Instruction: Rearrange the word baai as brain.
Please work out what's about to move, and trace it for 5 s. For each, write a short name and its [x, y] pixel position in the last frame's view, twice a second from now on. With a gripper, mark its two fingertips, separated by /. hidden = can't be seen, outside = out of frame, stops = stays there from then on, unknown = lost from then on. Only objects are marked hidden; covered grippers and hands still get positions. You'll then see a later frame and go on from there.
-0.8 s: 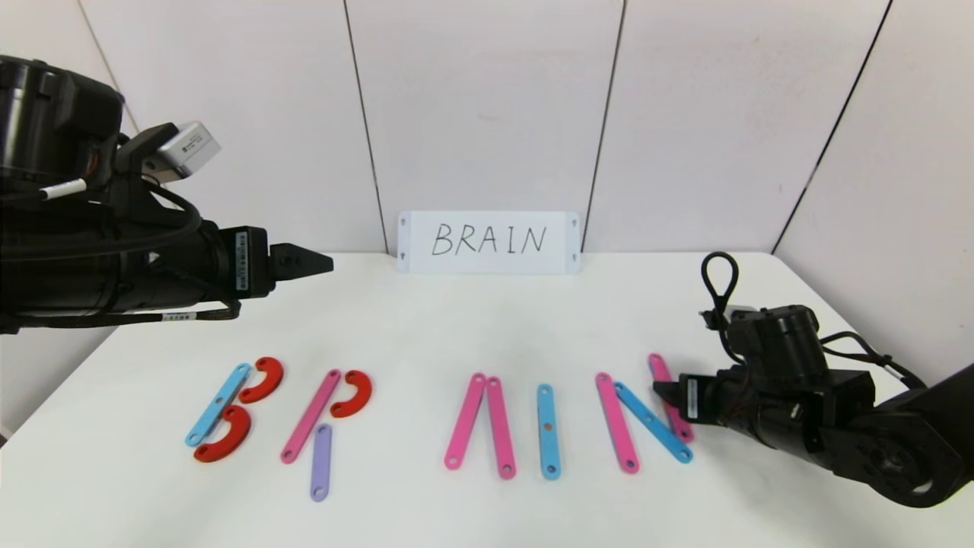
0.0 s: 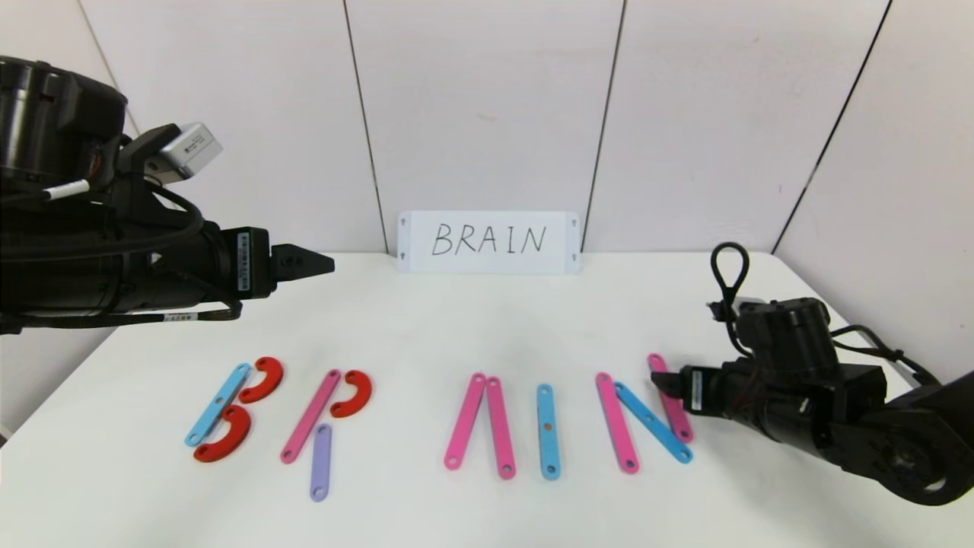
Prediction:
robot's left gripper: [249, 273]/[325, 266] [233, 262]/[312, 252] [66, 191]/[176, 175] outside outside stops
robot's right gripper: [662, 377]/[733, 384] [718, 278]/[804, 285] outside outside stops

